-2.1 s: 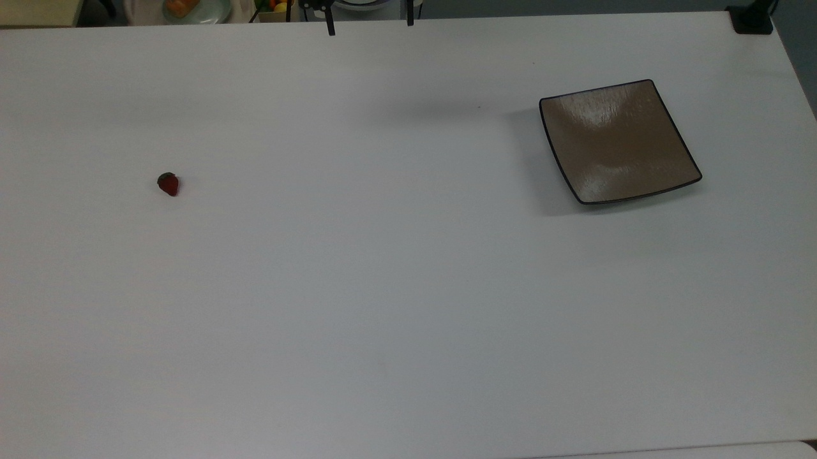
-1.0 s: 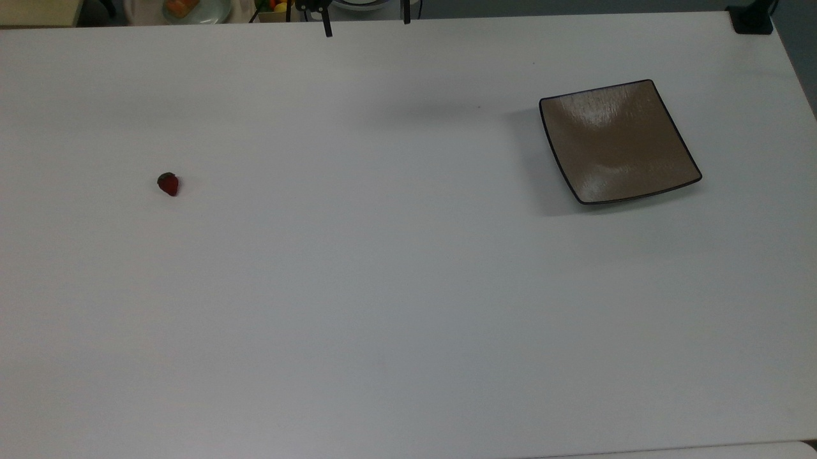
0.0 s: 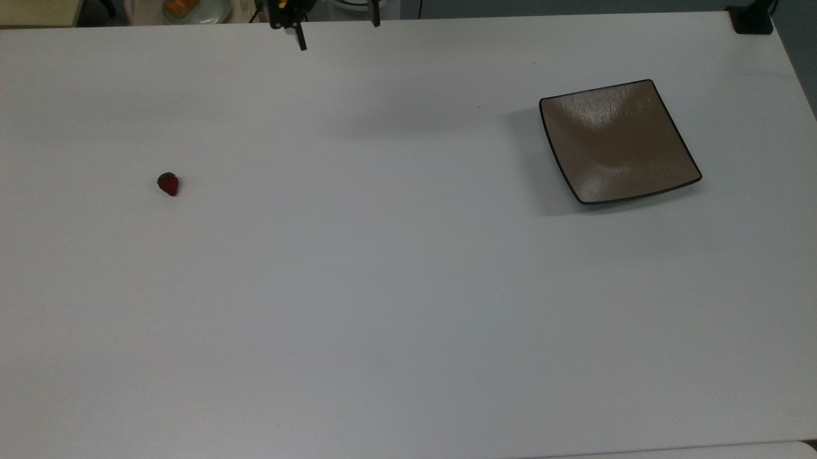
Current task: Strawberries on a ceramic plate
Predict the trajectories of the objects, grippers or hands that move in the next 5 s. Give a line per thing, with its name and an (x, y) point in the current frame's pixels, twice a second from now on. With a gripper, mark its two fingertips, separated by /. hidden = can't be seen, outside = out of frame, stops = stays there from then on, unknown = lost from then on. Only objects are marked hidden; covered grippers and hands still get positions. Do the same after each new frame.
red strawberry: (168, 184) (168, 184) (168, 184) (168, 184) (168, 184) (168, 184) (166, 185) (156, 172) (155, 108) (223, 49) (322, 24)
gripper: (303, 45)/(370, 24) (211, 76)/(281, 62) (145, 118)/(212, 106) (127, 152)/(188, 141) (131, 178)/(188, 169) (139, 186)/(189, 178) (157, 187)/(175, 183) (151, 179)/(169, 175) (141, 112)/(162, 107) (211, 54)/(233, 46) (315, 31)/(336, 23)

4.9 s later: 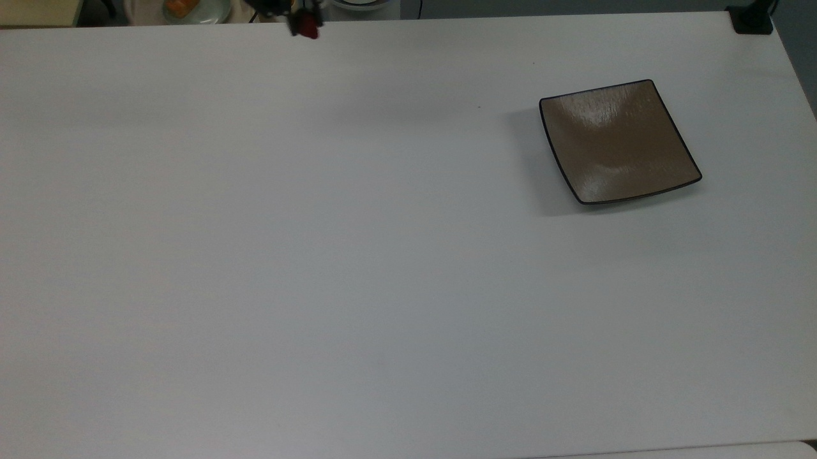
red strawberry: (305, 24) (413, 26) (502, 46) (571, 83) (612, 121) (619, 143) (627, 146) stops
gripper: (296, 31)/(317, 23) (403, 28)/(423, 21) (491, 51)/(511, 45) (566, 85)/(585, 81) (601, 121)/(619, 117) (609, 143)/(626, 140) (603, 145)/(636, 138) (598, 121)/(653, 110) (518, 33)/(583, 32) outside (323, 20)/(394, 13)

